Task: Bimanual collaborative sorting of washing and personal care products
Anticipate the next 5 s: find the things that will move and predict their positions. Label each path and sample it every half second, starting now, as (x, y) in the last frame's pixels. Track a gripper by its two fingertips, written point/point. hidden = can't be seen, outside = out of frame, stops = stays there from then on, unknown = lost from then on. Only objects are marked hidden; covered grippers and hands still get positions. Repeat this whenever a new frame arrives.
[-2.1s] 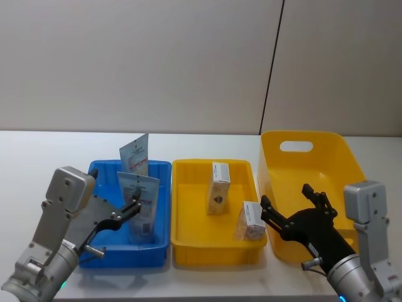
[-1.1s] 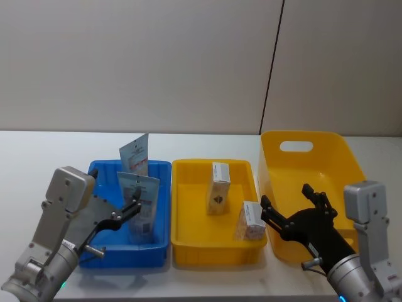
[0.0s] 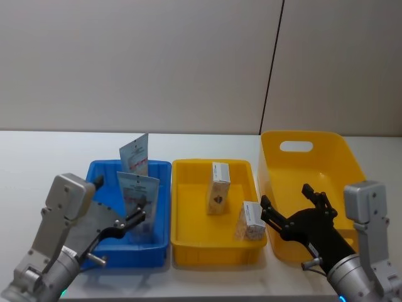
robot's left gripper: (103, 178)/(143, 199) (98, 195)/(136, 216) (97, 204)/(132, 224) (102, 206)/(135, 225) (110, 200)/(142, 216) (127, 198)/(157, 214) (130, 211)/(159, 227) (127, 213)/(157, 229) (132, 209)/(160, 225) (136, 204)/(163, 220) (136, 205)/(163, 221)

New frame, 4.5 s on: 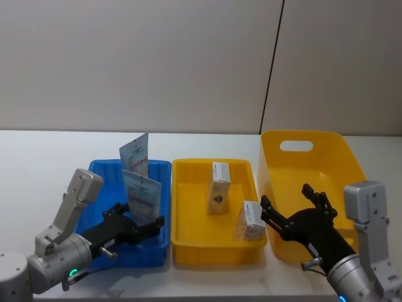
light blue cleanser tube: (143, 206) (144, 205) (144, 202) (140, 201) (139, 197) (131, 179) (141, 167) (159, 160) (191, 165) (208, 170) (213, 170)
robot's left gripper: (136, 204)/(163, 220) (136, 205)/(163, 221) (138, 199)/(166, 214) (142, 197)/(162, 207) (144, 195)/(160, 204) (136, 176)/(151, 184) (140, 160)/(152, 168) (169, 156)/(180, 164) (205, 162)/(213, 172) (223, 167)/(231, 178) (228, 169)/(236, 179)
robot's right gripper: (263, 197)/(304, 185) (263, 197)/(304, 185) (263, 197)/(304, 185) (263, 197)/(304, 185) (263, 197)/(304, 185) (263, 197)/(304, 185) (263, 197)/(304, 185) (263, 197)/(304, 185) (262, 197)/(303, 185) (249, 202)/(287, 186) (231, 218)/(266, 193)

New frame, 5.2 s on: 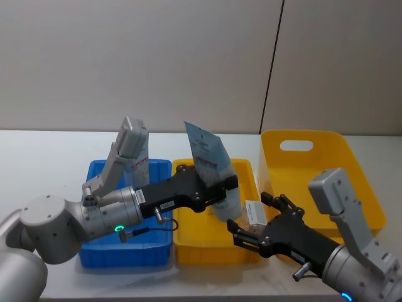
light blue cleanser tube: (215, 171) (217, 171) (217, 171) (217, 171) (216, 171) (216, 170) (243, 155) (288, 134) (324, 128) (331, 142) (330, 153)
robot's left gripper: (229, 169)/(237, 180) (230, 169)/(237, 180) (231, 169)/(238, 180) (231, 169)/(238, 180) (231, 169)/(238, 180) (229, 166)/(241, 183) (225, 161)/(244, 189) stops
robot's right gripper: (229, 221)/(262, 194) (220, 218)/(252, 189) (206, 218)/(238, 189) (202, 217)/(231, 190) (204, 212)/(225, 194) (205, 211)/(226, 193) (221, 197)/(243, 181) (266, 170)/(292, 158) (306, 163)/(333, 155) (311, 181)/(336, 174) (313, 188)/(338, 182)

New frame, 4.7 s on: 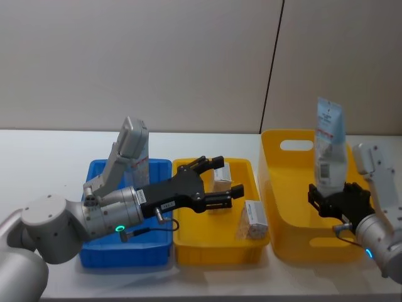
light blue cleanser tube: (330, 149) (330, 155) (306, 201) (309, 202) stops
robot's left gripper: (225, 161)/(244, 189) (225, 161)/(244, 189) (225, 161)/(244, 189) (225, 161)/(244, 189) (225, 161)/(244, 190) (211, 166)/(233, 192) (190, 170)/(216, 195) (166, 173)/(197, 196) (140, 174)/(174, 196) (112, 172)/(150, 193) (97, 171)/(138, 192)
robot's right gripper: (313, 185)/(337, 179) (313, 189)/(338, 183) (308, 191)/(344, 183) (307, 189)/(346, 181) (307, 166)/(347, 159) (312, 134)/(353, 130) (292, 157)/(333, 150) (265, 195)/(305, 183) (263, 197)/(304, 185) (263, 197)/(304, 185) (265, 211)/(304, 197)

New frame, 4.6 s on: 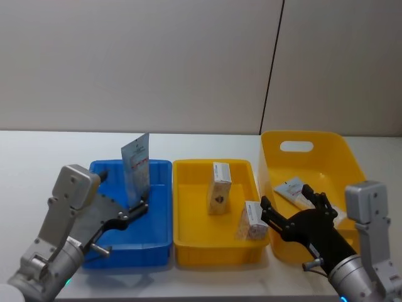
robot's left gripper: (106, 172)/(145, 193) (97, 171)/(138, 192) stops
robot's right gripper: (264, 198)/(304, 186) (265, 216)/(304, 201) (264, 243)/(301, 225) (256, 259)/(292, 239) (249, 259)/(285, 241) (241, 255)/(278, 239) (238, 243)/(276, 230) (240, 236)/(278, 225) (234, 236)/(271, 225) (226, 231)/(264, 221) (232, 227)/(270, 220)

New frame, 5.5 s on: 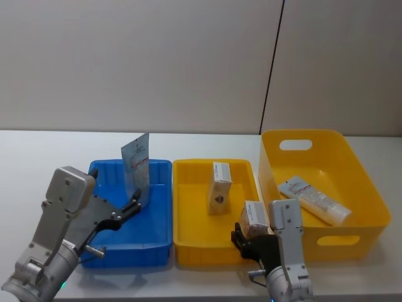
pink patterned soap box: (252, 221) (254, 221) (254, 220) (256, 214) (258, 176) (290, 166) (321, 157) (344, 160) (334, 187) (306, 211) (300, 216)
robot's right gripper: (237, 224)/(272, 219) (245, 222)/(265, 219) (248, 222)/(262, 220) (249, 210)/(264, 208) (256, 165)/(271, 166) (295, 124)/(310, 127) (327, 129)/(344, 132) (339, 151)/(356, 150) (340, 169)/(364, 166) (333, 175)/(376, 168) (328, 154)/(372, 151)

